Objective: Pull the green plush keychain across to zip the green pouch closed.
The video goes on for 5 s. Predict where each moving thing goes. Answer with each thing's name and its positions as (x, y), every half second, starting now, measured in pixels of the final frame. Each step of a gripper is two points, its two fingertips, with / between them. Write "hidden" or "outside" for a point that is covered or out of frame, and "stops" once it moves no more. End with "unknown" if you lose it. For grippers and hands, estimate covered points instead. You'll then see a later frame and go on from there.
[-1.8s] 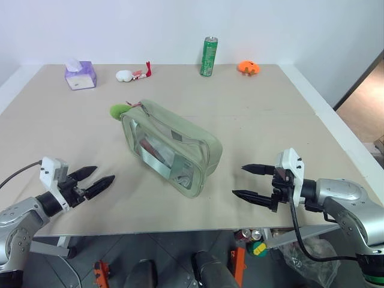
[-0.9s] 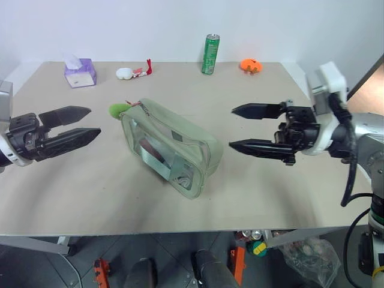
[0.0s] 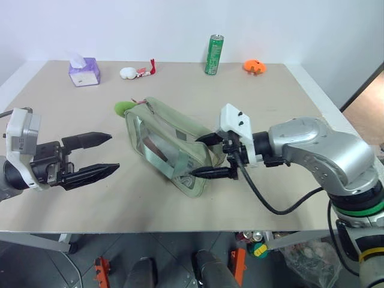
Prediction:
green plush keychain: (125, 109) (117, 122) (117, 139) (116, 147) (115, 147) (116, 147) (116, 145) (118, 143) (119, 142) (118, 144) (116, 147)
left gripper: (112, 136)/(120, 165) (110, 134)/(119, 161) (107, 133)/(116, 157) (109, 139)/(119, 160) (110, 141)/(118, 154) (105, 136)/(112, 146) (109, 138)/(113, 150) (114, 149)/(117, 156) (114, 146)/(117, 152) (110, 139)/(117, 150) (114, 149)/(123, 158)
right gripper: (195, 141)/(189, 173) (204, 140)/(195, 156) (216, 138)/(205, 149) stops

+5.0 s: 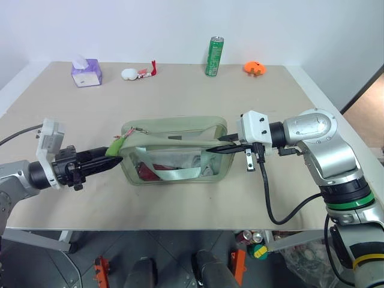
green plush keychain: (116, 147) (113, 142) (113, 140) (113, 138) (112, 137) (131, 120) (149, 114) (154, 119) (156, 119) (156, 121) (157, 122)
left gripper: (114, 149)/(123, 158) (113, 143)/(118, 147) (112, 141)/(118, 145) (111, 139)/(117, 143) (109, 136)/(114, 140) (129, 119)/(134, 124) (147, 116)/(153, 130) (130, 122)/(137, 142) (119, 133)/(126, 151) (124, 143)/(131, 153) (128, 146)/(134, 150)
right gripper: (217, 139)/(205, 150) (216, 139)/(205, 150) (216, 139)/(205, 150) (217, 139)/(206, 150) (217, 139)/(206, 149) (217, 138)/(205, 149) (216, 138)/(205, 149) (216, 139)/(205, 149) (216, 139)/(205, 149) (216, 140)/(205, 150) (219, 137)/(215, 161)

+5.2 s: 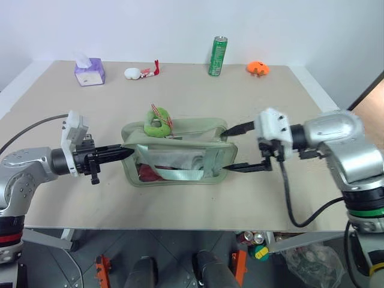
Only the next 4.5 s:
green plush keychain: (158, 122) (159, 126) (160, 125) (160, 126) (158, 124) (160, 124) (230, 111) (241, 137) (238, 150) hidden
left gripper: (129, 146)/(134, 151) (130, 149)/(136, 153) (132, 148)/(138, 153) (132, 148)/(138, 152) (132, 148)/(138, 152) (132, 148)/(138, 152) (133, 146)/(140, 150) (138, 147)/(144, 151) (134, 141)/(143, 150) (128, 145)/(139, 158)
right gripper: (220, 135)/(222, 167) (212, 61)/(203, 106) (182, 90)/(186, 132) (163, 106)/(170, 143) (159, 122)/(163, 136) (164, 126)/(166, 132) (232, 113)/(233, 119) (241, 140)/(241, 145) (248, 137)/(243, 154) (257, 142)/(248, 166)

